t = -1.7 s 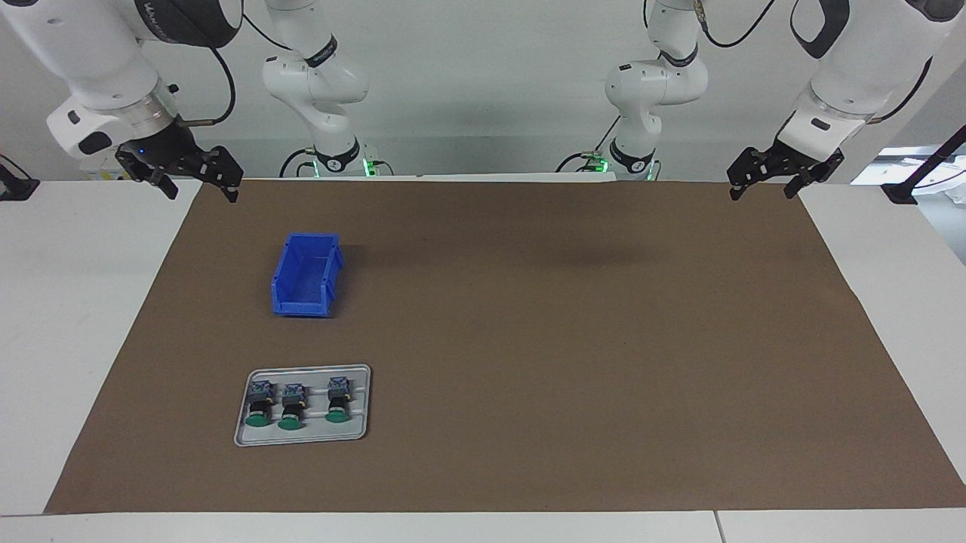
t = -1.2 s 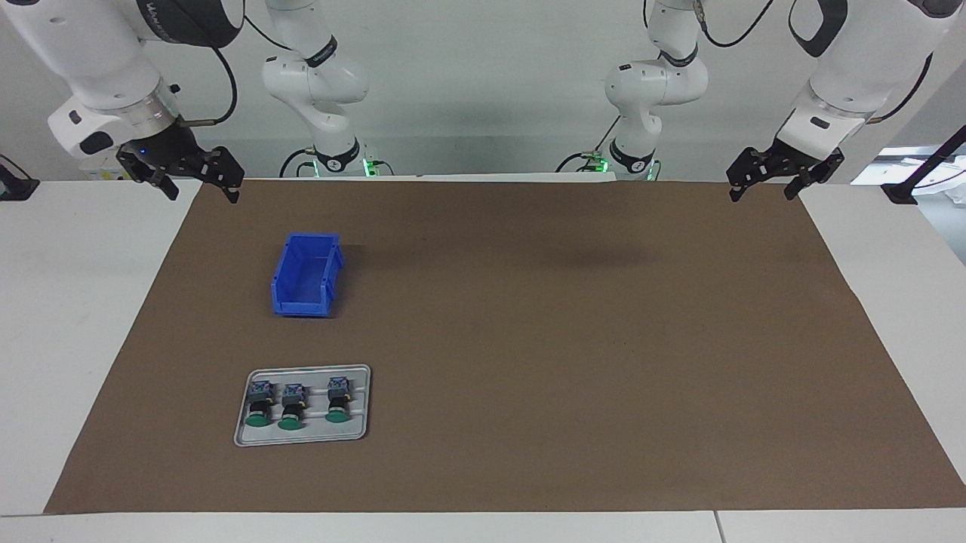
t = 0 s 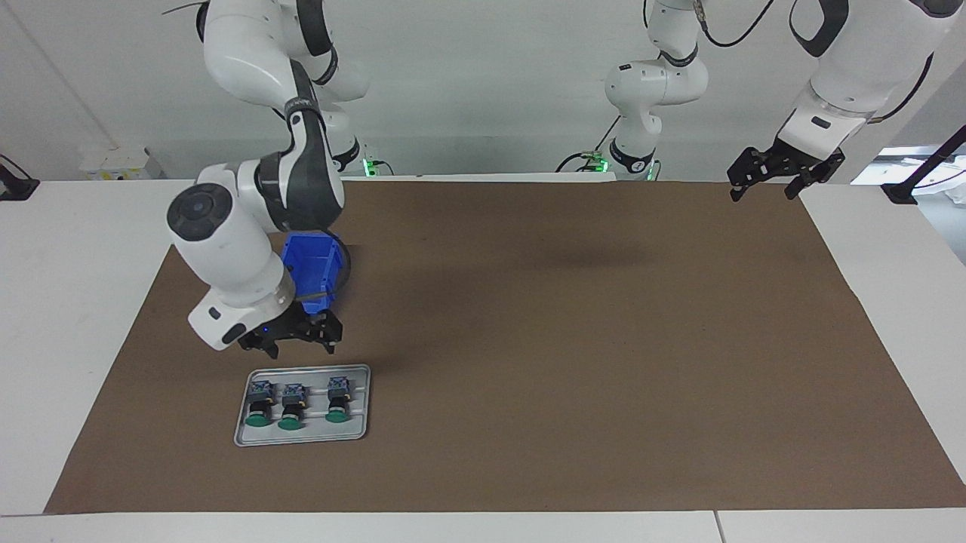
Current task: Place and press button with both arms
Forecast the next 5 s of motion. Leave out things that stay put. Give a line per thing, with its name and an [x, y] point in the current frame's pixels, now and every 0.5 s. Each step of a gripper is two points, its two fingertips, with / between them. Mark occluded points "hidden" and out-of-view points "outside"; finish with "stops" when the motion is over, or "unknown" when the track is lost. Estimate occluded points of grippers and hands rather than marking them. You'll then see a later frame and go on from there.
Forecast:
green push button: [338, 400] [338, 400] [338, 400] [335, 394] [361, 366] [420, 325] [465, 306] [487, 302] [502, 300] stops
robot's right gripper: [276, 352]/[328, 347] [310, 396]/[357, 390] [321, 401]/[360, 394] [327, 397]/[346, 394] [342, 365]/[362, 363] [414, 321]/[432, 326] [467, 290]/[479, 302] [500, 292]/[504, 307] [500, 294]/[504, 309] [503, 291]/[509, 311] [485, 284]/[500, 319]

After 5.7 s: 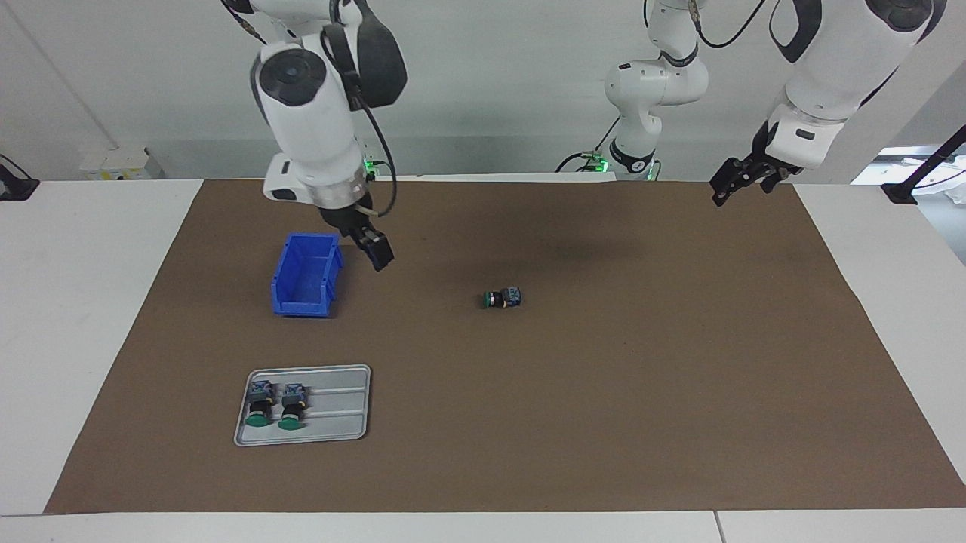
robot's left gripper: [720, 201]/[764, 188] [667, 216]/[701, 191] [615, 251]/[637, 218] [562, 282]/[570, 245] [522, 293]/[526, 256] [505, 310]/[505, 274] [500, 317]/[498, 282] [498, 316]/[496, 282] [499, 317]/[495, 285] [498, 316]/[495, 290] [495, 310]/[494, 297]
robot's right gripper: [347, 234]/[378, 266] [231, 179]/[278, 194] [198, 189]/[253, 193] stops

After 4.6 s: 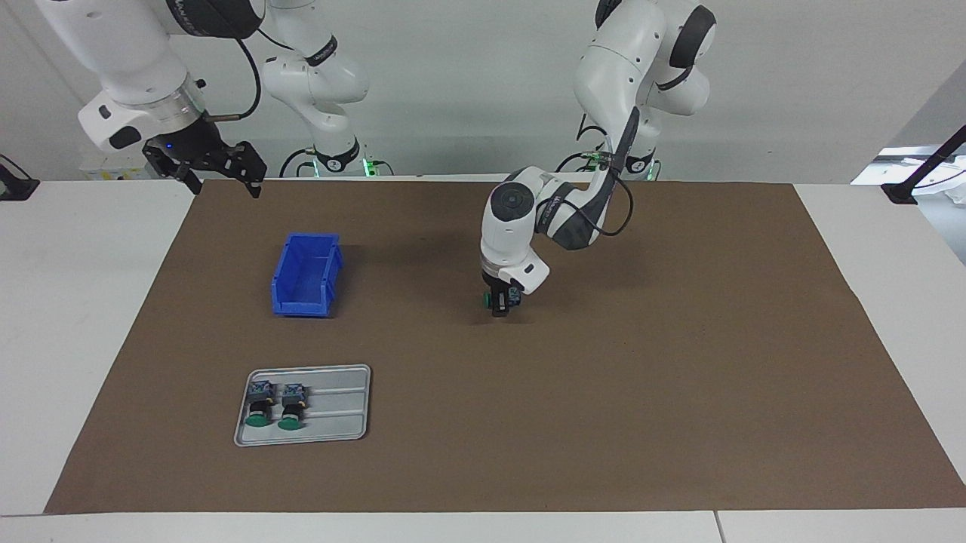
green push button: [503, 299] [510, 300] [517, 302] [529, 302] [540, 303] [539, 303] [535, 301] stops
robot's left gripper: [497, 314]/[495, 293] [495, 310]/[494, 297] [497, 312]/[496, 300] [527, 313]/[524, 301] [533, 312]/[533, 299] [527, 310]/[526, 297] [528, 308]/[526, 295] [532, 310]/[529, 298] [525, 307]/[523, 296] stops

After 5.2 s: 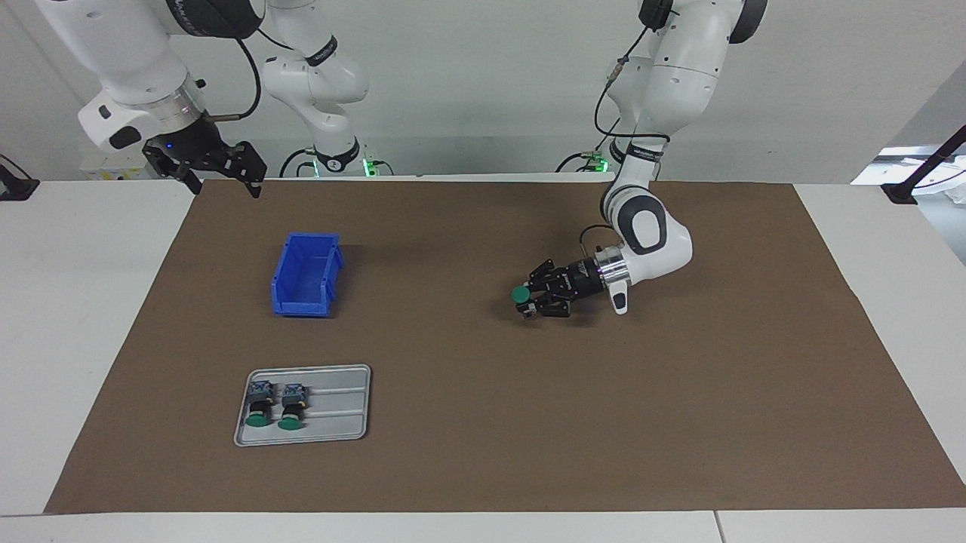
robot's left gripper: [519, 310]/[516, 298] [516, 310]/[513, 298] [515, 310]/[512, 298] [515, 310]/[512, 298] [517, 313]/[512, 295] [525, 319]/[516, 287] [528, 319]/[518, 287] [533, 315]/[522, 284] [544, 304]/[534, 273] [564, 292]/[561, 265] [570, 291]/[578, 267]

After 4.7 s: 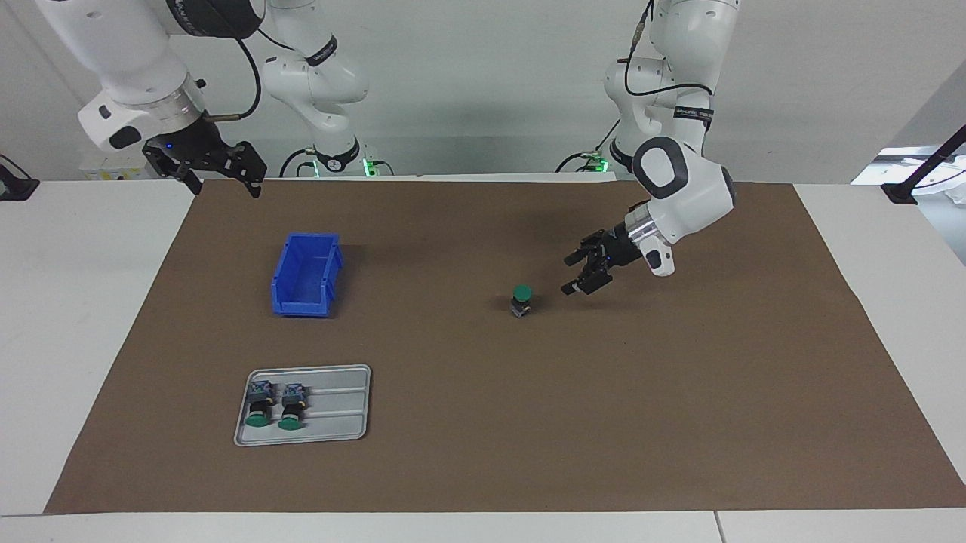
robot's left gripper: [566, 291]/[567, 265] [576, 292]/[589, 270] [578, 280]/[603, 264] [550, 286]/[559, 282] [530, 291]/[531, 291] [522, 290]/[522, 290] [521, 291]/[521, 291] [521, 292]/[521, 292] [522, 293]/[543, 284] [555, 282]/[591, 266] [640, 262]/[681, 251]

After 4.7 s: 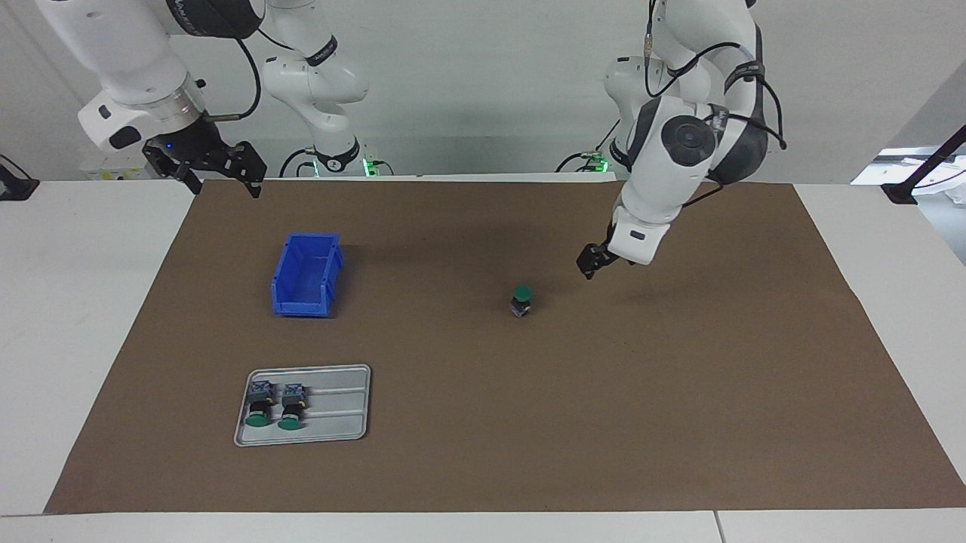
robot's left gripper: [584, 276]/[623, 262] [672, 252]/[713, 241] [720, 215]/[764, 205] [744, 201]/[790, 195] [759, 200]/[806, 191] [761, 195]/[809, 186] stops
robot's right gripper: [200, 190]/[255, 193] [200, 190]/[255, 193] [200, 190]/[255, 193] [200, 190]/[255, 193] [200, 190]/[255, 193] [200, 190]/[255, 193] [201, 189]/[256, 193] [313, 209]/[366, 200] [504, 278]/[551, 266] [515, 316]/[554, 302] [509, 315]/[544, 298]

